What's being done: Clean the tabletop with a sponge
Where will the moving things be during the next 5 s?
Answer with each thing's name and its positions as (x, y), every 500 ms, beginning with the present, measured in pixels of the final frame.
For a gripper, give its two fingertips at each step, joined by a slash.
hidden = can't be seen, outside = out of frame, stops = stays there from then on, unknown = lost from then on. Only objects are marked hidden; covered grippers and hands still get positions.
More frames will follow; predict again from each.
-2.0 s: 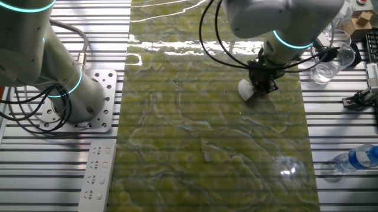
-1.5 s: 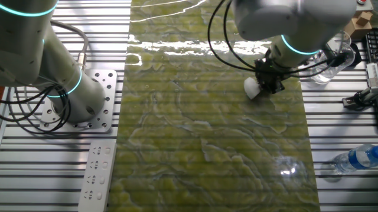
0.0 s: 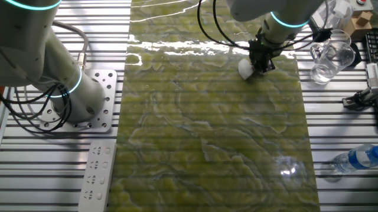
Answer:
white sponge: (252, 67) (251, 60) (246, 48) (237, 44) (228, 44) (223, 48) (219, 56) (219, 61) (223, 62) (233, 70) (234, 71)
gripper: (253, 68)/(253, 70) (252, 60)/(253, 61) (248, 47)/(248, 49) (237, 44)/(238, 46) (227, 45)/(228, 47) (224, 49)/(224, 51) (220, 58)/(220, 59) (219, 62)/(219, 64) (227, 65)/(228, 66) (235, 71)/(236, 72) (235, 71)/(236, 72)

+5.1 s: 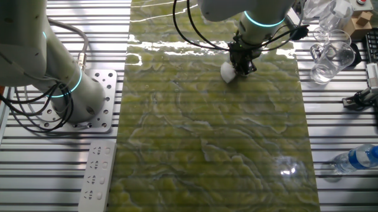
white sponge: (234, 71) (234, 71) (234, 70) (238, 61) (239, 58) (239, 57) (240, 54) (241, 51) (240, 47) (235, 44) (224, 40)
gripper: (235, 71)/(236, 72) (235, 70)/(236, 72) (236, 70)/(237, 72) (239, 61)/(240, 62) (240, 58)/(241, 60) (240, 56)/(241, 57) (241, 54)/(242, 55) (242, 51)/(243, 52) (241, 46)/(242, 48) (235, 44)/(236, 45) (225, 40)/(225, 42)

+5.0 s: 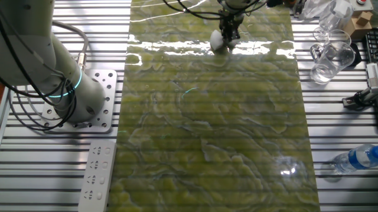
white sponge: (224, 40) (220, 38) (218, 39) (219, 38) (223, 37) (227, 37) (229, 36) (231, 35) (232, 35) (234, 35) (236, 34)
gripper: (225, 40)/(225, 42) (218, 38)/(218, 39) (218, 38)/(218, 40) (219, 39)/(220, 40) (222, 38)/(223, 39) (228, 37)/(228, 38) (230, 36)/(231, 37) (231, 35)/(232, 36) (232, 35)/(232, 37) (234, 34)/(234, 36) (237, 34)/(237, 36)

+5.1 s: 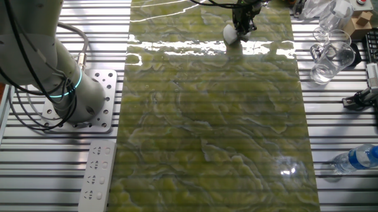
white sponge: (237, 34) (242, 34) (249, 37) (252, 40) (251, 37) (242, 33) (233, 26) (227, 21) (229, 22) (234, 27) (239, 33)
gripper: (237, 34)/(238, 36) (242, 34)/(242, 36) (249, 38)/(250, 39) (253, 41)/(253, 42) (252, 38)/(253, 40) (244, 34)/(245, 35) (234, 27)/(234, 29) (228, 22)/(228, 23) (229, 24)/(230, 25) (234, 28)/(235, 29) (239, 33)/(240, 34)

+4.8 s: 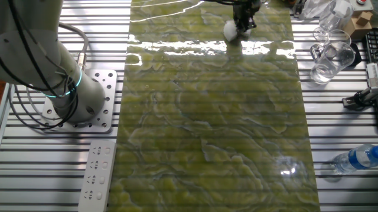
white sponge: (237, 30) (242, 37) (246, 43) (247, 44) (244, 37) (237, 29) (232, 24) (232, 22) (232, 26) (235, 33) (238, 39)
gripper: (237, 31)/(238, 33) (242, 36)/(243, 38) (247, 42)/(247, 44) (248, 43)/(249, 44) (244, 37)/(245, 38) (238, 30)/(238, 31) (232, 24)/(233, 25) (232, 23)/(232, 24) (233, 28)/(234, 29) (236, 35)/(236, 36) (239, 44)/(240, 45)

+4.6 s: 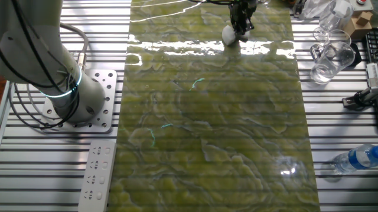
white sponge: (236, 35) (238, 40) (241, 45) (241, 44) (242, 37) (242, 31) (240, 30) (237, 30) (232, 31) (228, 31) (222, 32)
gripper: (236, 36)/(237, 37) (239, 44)/(240, 46) (241, 47)/(242, 48) (242, 45)/(242, 46) (242, 38)/(243, 39) (243, 32)/(243, 33) (241, 31)/(242, 32) (237, 32)/(238, 33) (232, 33)/(232, 34) (227, 33)/(228, 34) (223, 33)/(224, 34)

